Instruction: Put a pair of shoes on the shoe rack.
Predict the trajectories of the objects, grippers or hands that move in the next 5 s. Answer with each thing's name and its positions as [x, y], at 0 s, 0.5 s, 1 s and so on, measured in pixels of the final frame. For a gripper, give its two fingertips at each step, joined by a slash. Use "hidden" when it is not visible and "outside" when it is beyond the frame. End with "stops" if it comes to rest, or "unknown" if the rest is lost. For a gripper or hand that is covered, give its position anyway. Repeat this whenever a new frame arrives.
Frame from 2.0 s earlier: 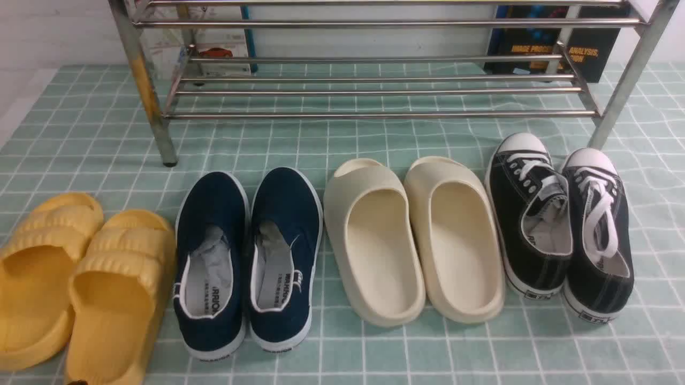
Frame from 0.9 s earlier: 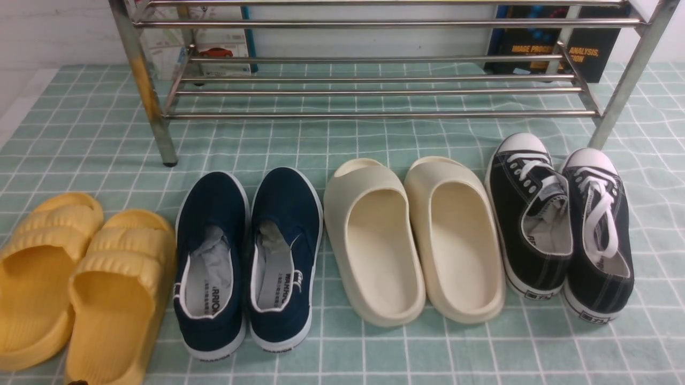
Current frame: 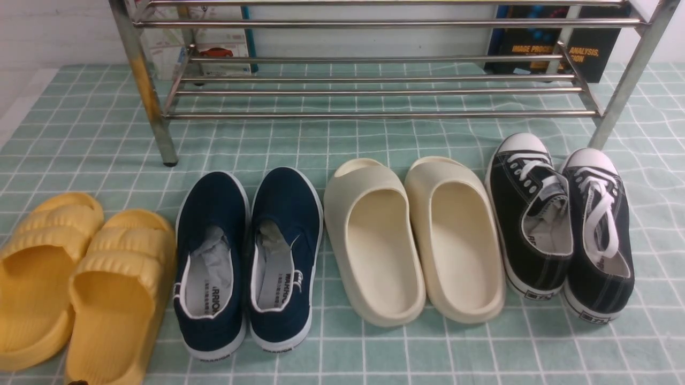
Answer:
black lace-up sneaker: [530, 215] [530, 215] [530, 215] [530, 215] [530, 215] [537, 204] [490, 134] [492, 108] [499, 93] [499, 83] [498, 80]
robot's right gripper: outside outside [674, 259]/[676, 259] [553, 233]/[579, 232] [510, 237]/[538, 237] [518, 226]/[519, 226] [502, 170]/[503, 169] [489, 131]/[490, 130] [476, 113]/[477, 113] [482, 101]/[483, 101] [474, 87]/[490, 80]

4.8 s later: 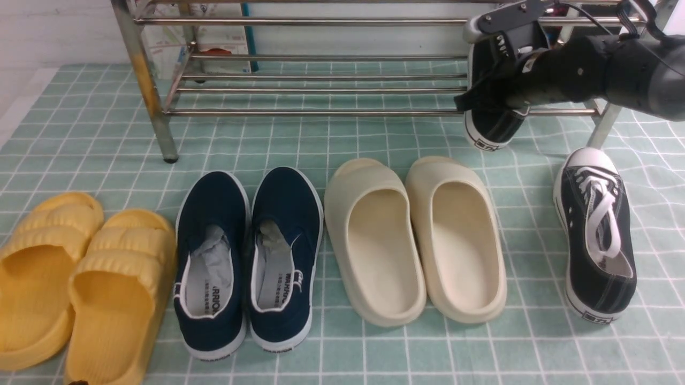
black lace-up sneaker: [596, 235] [596, 235] [596, 235] [596, 235] [596, 235] [596, 235] [597, 216] [599, 185] [593, 147] [575, 99] [560, 89]
robot's right gripper: [479, 93]/[483, 92] [471, 79]/[506, 65] [500, 103]/[524, 94] [507, 143]/[507, 143] [509, 117]/[509, 117] [593, 178]/[600, 177] [564, 246]/[610, 242] [587, 246]/[591, 246] [587, 156]/[592, 155] [559, 119]/[563, 118] [537, 101]/[541, 100]

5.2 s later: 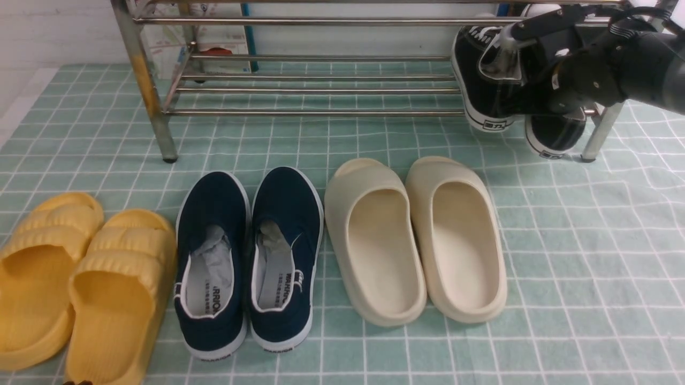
robot's right gripper: [532, 103]/[536, 102] [522, 90]/[552, 79] [520, 96]/[553, 86] [580, 157]/[580, 157] [562, 122]/[562, 122] [571, 117]/[571, 117] [646, 128]/[648, 128] outside outside outside outside

